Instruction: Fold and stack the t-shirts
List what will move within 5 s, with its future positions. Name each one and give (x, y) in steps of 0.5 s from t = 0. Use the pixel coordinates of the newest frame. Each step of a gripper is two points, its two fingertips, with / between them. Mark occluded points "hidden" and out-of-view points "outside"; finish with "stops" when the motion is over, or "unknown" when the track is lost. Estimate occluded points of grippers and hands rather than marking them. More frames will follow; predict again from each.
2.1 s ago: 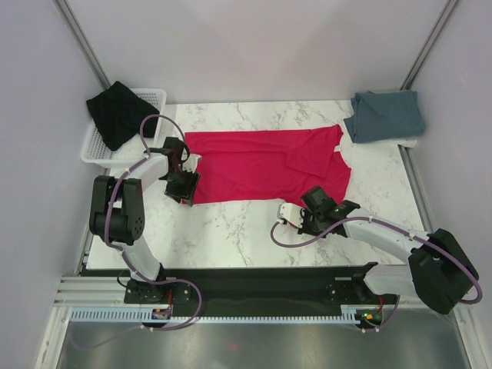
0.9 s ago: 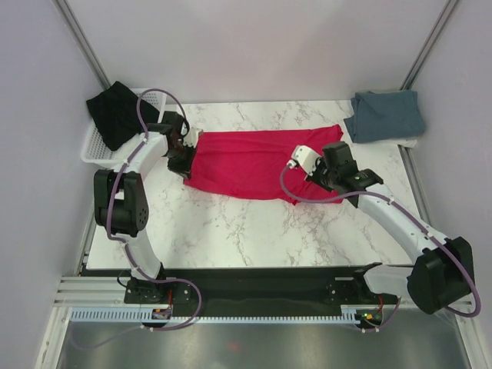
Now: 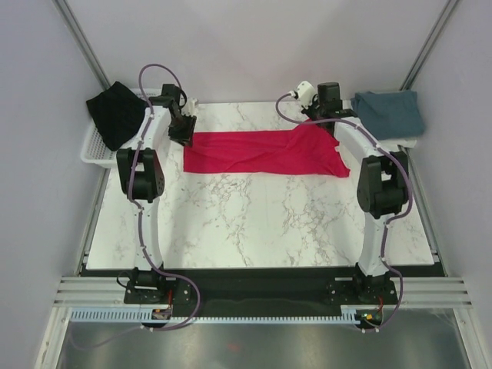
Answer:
red t-shirt: (268, 151) (267, 151) (267, 151) (267, 151) (267, 150) (267, 149) (265, 152) (260, 161) (258, 171) stops
robot's left gripper: (186, 145)/(192, 146) (180, 143)/(191, 145) (193, 164)/(203, 165) (188, 166)/(198, 167) (182, 147)/(194, 148) (205, 151)/(215, 154) (204, 160)/(214, 163) (218, 188)/(227, 194) (228, 207)/(235, 215) (228, 195)/(236, 204) (236, 211)/(242, 218)
robot's right gripper: (319, 115)/(320, 115) (322, 112)/(334, 104) (309, 166)/(320, 163) (314, 156)/(325, 155) (316, 156)/(327, 154) (313, 139)/(325, 138) (306, 145)/(317, 145) (288, 127)/(301, 127) (282, 117)/(296, 116) (291, 109)/(306, 110) (289, 143)/(303, 146)

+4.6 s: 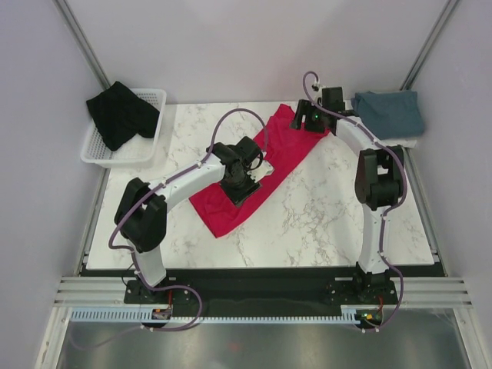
red t-shirt: (259, 171) (255, 171) (251, 171) (258, 175) (266, 178) (273, 181) stops
robot's left gripper: (232, 197)/(239, 206) (233, 218)/(239, 225) (236, 225)/(243, 232) (278, 238)/(283, 247) (291, 236)/(296, 246) (277, 210)/(285, 229) (224, 190)/(241, 193) (226, 240)/(239, 233) (238, 239)/(248, 231) (244, 240)/(250, 237) (250, 240)/(250, 240)
robot's right gripper: (290, 126)/(305, 129) (288, 143)/(302, 145) (283, 135)/(296, 138) (281, 131)/(294, 133) (279, 130)/(293, 132) (302, 110)/(320, 110) (303, 212)/(317, 221) (296, 233)/(309, 245) (287, 240)/(298, 252) (287, 241)/(293, 247) (290, 241)/(290, 241)

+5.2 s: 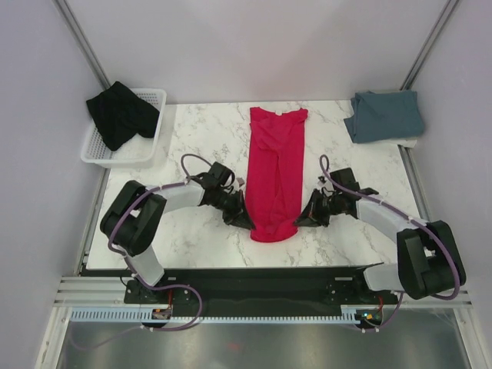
red t-shirt: (275, 175) (277, 151) (277, 149) (277, 148) (277, 148) (277, 148) (277, 148) (275, 158) (274, 168) (271, 170) (270, 172)
robot's left gripper: (254, 228)/(254, 228) (257, 160)/(257, 160) (249, 152)/(261, 145) (235, 176)/(246, 167) (241, 189)/(251, 179) (249, 187)/(256, 179) (253, 183)/(253, 183) (252, 186)/(252, 186) (258, 193)/(258, 193) (252, 191)/(252, 191) (250, 175)/(250, 175)
robot's right gripper: (294, 224)/(294, 224) (299, 164)/(299, 164) (293, 141)/(300, 147) (301, 172)/(308, 178) (297, 184)/(304, 192) (292, 182)/(299, 190) (298, 187)/(298, 187) (302, 186)/(302, 186) (307, 191)/(307, 191) (307, 186)/(307, 186) (300, 172)/(300, 172)

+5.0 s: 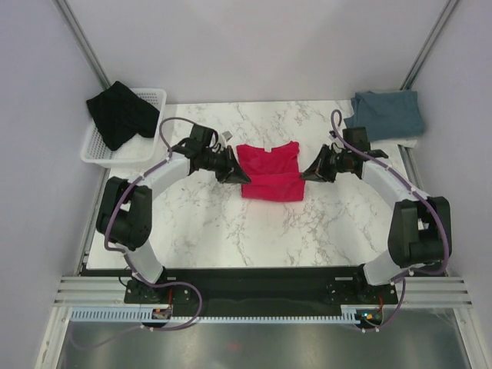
red t-shirt: (270, 172) (269, 166) (269, 163) (269, 163) (269, 163) (269, 163) (269, 163) (269, 163) (273, 160) (301, 146) (342, 120)
robot's left gripper: (249, 181)/(249, 181) (241, 154)/(253, 146) (234, 145)/(246, 140) (229, 156)/(244, 153) (226, 160)/(242, 158) (243, 148)/(259, 148) (251, 163)/(266, 163) (251, 163)/(267, 163) (252, 163)/(267, 162) (247, 159)/(262, 157) (246, 160)/(261, 158)
robot's right gripper: (301, 177)/(301, 177) (285, 137)/(293, 143) (289, 141)/(298, 147) (296, 152)/(304, 159) (300, 154)/(307, 162) (297, 155)/(303, 164) (288, 155)/(293, 164) (280, 155)/(285, 163) (281, 163)/(281, 163) (314, 141)/(314, 141) (347, 118)/(347, 118)

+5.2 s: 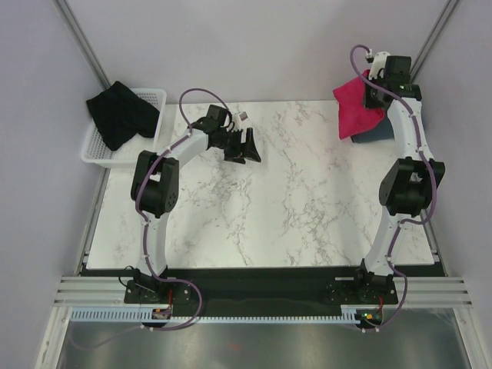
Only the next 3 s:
red t-shirt: (360, 106) (375, 110) (382, 108) (385, 107) stops
robot's left gripper: (246, 162)/(260, 161) (245, 162)/(260, 160) (247, 164)/(262, 163) (249, 164)/(264, 165) (243, 156)/(260, 159) (198, 108)/(225, 114) (186, 137)/(212, 142)
robot's right gripper: (364, 103)/(364, 103) (388, 107)/(388, 107) (403, 104)/(403, 104) (401, 105)/(416, 105) (414, 78)/(444, 79) (350, 115)/(373, 119) (355, 163)/(382, 170)

